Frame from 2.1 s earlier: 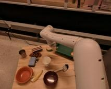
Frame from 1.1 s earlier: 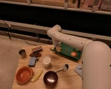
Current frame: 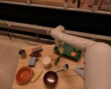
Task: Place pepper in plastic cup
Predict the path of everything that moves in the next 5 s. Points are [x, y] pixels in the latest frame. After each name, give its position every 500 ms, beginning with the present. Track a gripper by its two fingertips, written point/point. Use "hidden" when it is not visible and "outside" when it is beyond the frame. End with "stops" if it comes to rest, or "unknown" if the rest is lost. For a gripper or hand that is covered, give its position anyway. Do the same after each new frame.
robot's right gripper: [62, 55]/[60, 47] [60, 56]/[56, 48] [56, 60]/[52, 51] [60, 64]/[55, 55] [70, 59]/[64, 51] [71, 57]/[65, 50] [64, 57]/[57, 50] [61, 60]/[55, 53] [60, 63]/[53, 55] [58, 64]/[52, 57] [58, 65]/[52, 57]

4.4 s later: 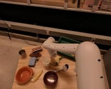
green chili pepper: [59, 60] [59, 60] [59, 60] [59, 60] [60, 58] [60, 56] [61, 54] [61, 51] [70, 50] [79, 49] [83, 49]
robot's right gripper: [58, 63]/[52, 56] [58, 65]/[52, 57] [58, 66]/[53, 58] [59, 67]/[54, 59] [58, 65]/[56, 61] [57, 62]/[57, 61] [57, 56]/[56, 56] [57, 53]/[57, 52] [66, 50]/[65, 50] [74, 50]/[74, 50] [80, 50]/[80, 49]

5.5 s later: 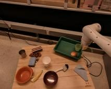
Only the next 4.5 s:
green chili pepper: [88, 48] [90, 47] [90, 45] [88, 45] [86, 44] [84, 44] [83, 44] [80, 46] [82, 45] hidden
robot's right gripper: [83, 48]/[83, 48] [86, 47]/[86, 46] [84, 46]/[84, 45] [79, 46]/[79, 46] [76, 47]/[75, 46] [78, 48]/[78, 47] [79, 47]/[78, 46] [77, 49]/[73, 45] [82, 50]/[75, 43] [84, 51]/[77, 43]

